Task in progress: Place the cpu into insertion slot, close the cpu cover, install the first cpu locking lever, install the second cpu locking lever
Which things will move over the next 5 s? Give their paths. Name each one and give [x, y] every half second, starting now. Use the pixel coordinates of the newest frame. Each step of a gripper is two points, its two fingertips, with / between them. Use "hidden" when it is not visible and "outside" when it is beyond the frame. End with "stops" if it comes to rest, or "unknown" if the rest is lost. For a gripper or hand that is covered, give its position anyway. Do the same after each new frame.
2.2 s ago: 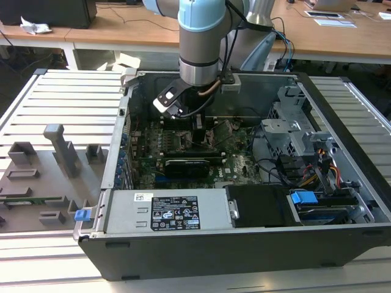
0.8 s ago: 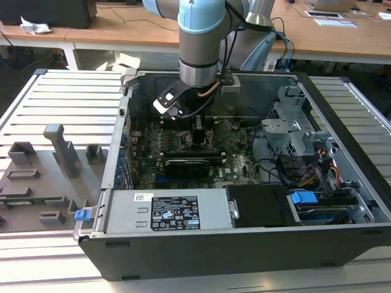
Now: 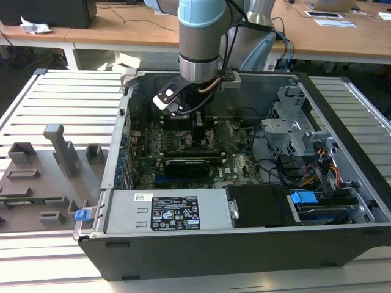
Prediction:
gripper: [196, 146]/[194, 132] [196, 144]/[195, 135] [193, 140]/[193, 139] [191, 141]/[191, 140] [194, 141]/[194, 141] [199, 140]/[199, 139] [200, 135]/[200, 135] [200, 134]/[200, 134] [201, 131]/[201, 131] [201, 127]/[201, 127] [201, 124]/[201, 124]

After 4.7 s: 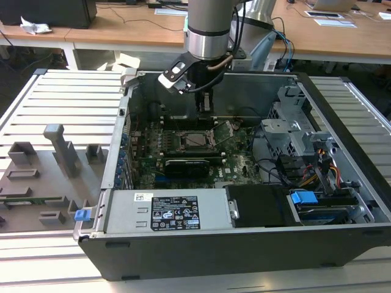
gripper: [201, 126]/[201, 126] [202, 123]/[202, 123] [202, 118]/[202, 118] [202, 114]/[202, 114] [203, 114]/[203, 114] [203, 114]/[203, 114] [203, 114]/[203, 114] [211, 114]/[211, 114] [221, 114]/[220, 114] [230, 114]/[230, 114] [237, 114]/[237, 114]

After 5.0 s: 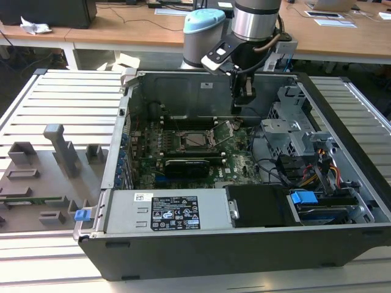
gripper: [237, 114]/[237, 114] [245, 114]/[245, 113] [250, 114]/[250, 113] [254, 113]/[254, 113] [255, 113]/[255, 113] [254, 116]/[254, 116] [252, 118]/[252, 117] [249, 118]/[249, 118] [247, 120]/[247, 120] [244, 120]/[244, 120] [243, 122]/[242, 122]

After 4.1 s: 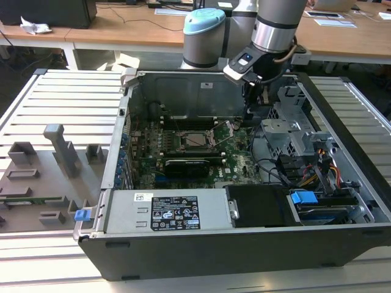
gripper: [246, 120]/[246, 120] [243, 120]/[243, 120] [242, 122]/[242, 122] [242, 123]/[242, 123] [242, 125]/[241, 125] [241, 126]/[241, 126] [241, 127]/[241, 127] [240, 129]/[240, 129] [239, 130]/[239, 130] [238, 131]/[238, 131] [236, 131]/[236, 131]

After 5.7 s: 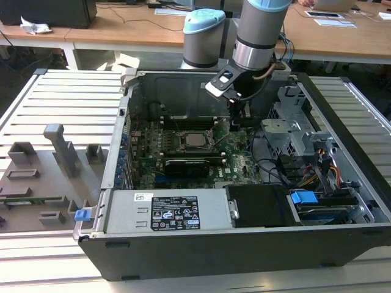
metal CPU socket cover: [220, 132] [218, 131] [215, 131] [213, 131] [211, 131] [204, 135] [196, 140] stops
gripper: [231, 131]/[231, 131] [228, 131]/[228, 131] [224, 131]/[223, 131] [221, 131]/[221, 131] [217, 131]/[217, 131] [215, 131]/[215, 131] [211, 131]/[211, 131] [209, 131]/[209, 131] [207, 131]/[207, 131] [204, 131]/[204, 131] [202, 131]/[202, 131]

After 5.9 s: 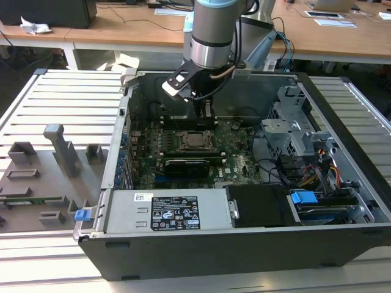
gripper: [199, 131]/[199, 131] [197, 131]/[197, 131] [195, 131]/[194, 131] [190, 132]/[190, 131] [188, 135]/[188, 135] [184, 139]/[184, 139] [183, 140]/[183, 140] [184, 141]/[184, 141] [187, 140]/[187, 139] [190, 137]/[190, 136] [196, 140]/[196, 139]

